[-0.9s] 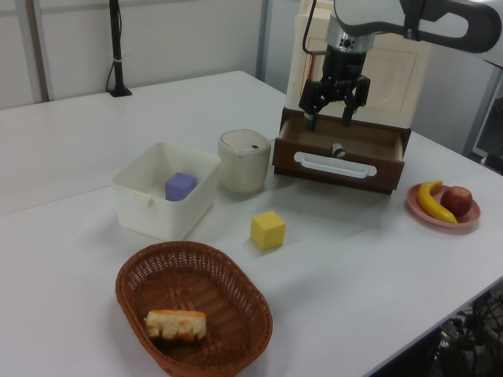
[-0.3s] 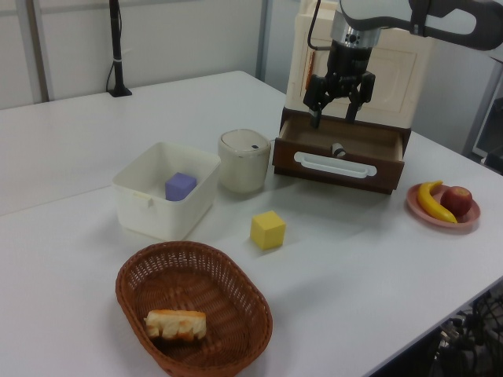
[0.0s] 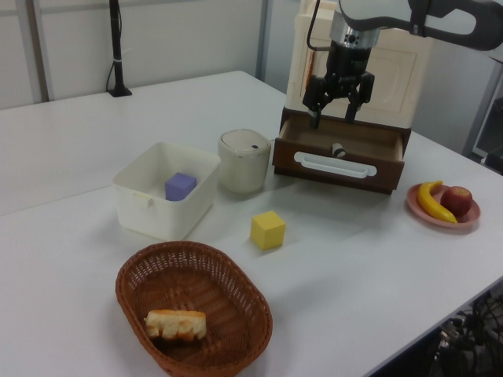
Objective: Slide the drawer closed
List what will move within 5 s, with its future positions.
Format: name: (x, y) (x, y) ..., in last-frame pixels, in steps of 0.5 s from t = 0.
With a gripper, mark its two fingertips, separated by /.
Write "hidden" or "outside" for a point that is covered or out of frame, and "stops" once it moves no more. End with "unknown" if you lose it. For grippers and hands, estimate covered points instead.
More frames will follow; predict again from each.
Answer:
brown drawer with white handle: (340, 153) (340, 153) (340, 153) (340, 153) (340, 153) (340, 153) (340, 153) (340, 153) (341, 149) (343, 145) (343, 141)
gripper: (348, 122)/(315, 127) (340, 129)/(321, 132) (327, 133)/(327, 133) (322, 143)/(321, 143) (310, 156)/(310, 155) (312, 166)/(312, 166) (322, 179)/(322, 179) (323, 179)/(323, 179) (324, 169)/(324, 169) (327, 164)/(326, 164) (332, 160)/(332, 160)

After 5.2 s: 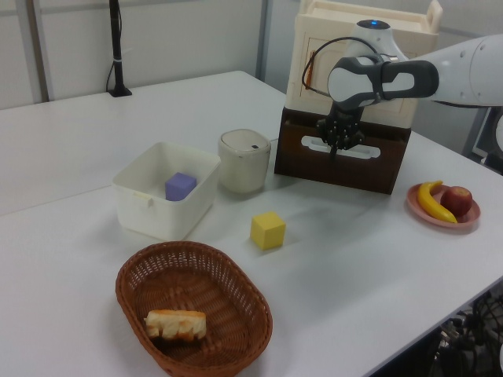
gripper: (333, 158)/(333, 157) (336, 154)/(336, 154) (344, 150)/(344, 150) (347, 145)/(346, 145) (326, 149)/(326, 149) (279, 155)/(279, 155) (300, 150)/(300, 150) (315, 135)/(310, 137) (337, 116)/(310, 126) (345, 114)/(314, 120) (350, 112)/(318, 117)

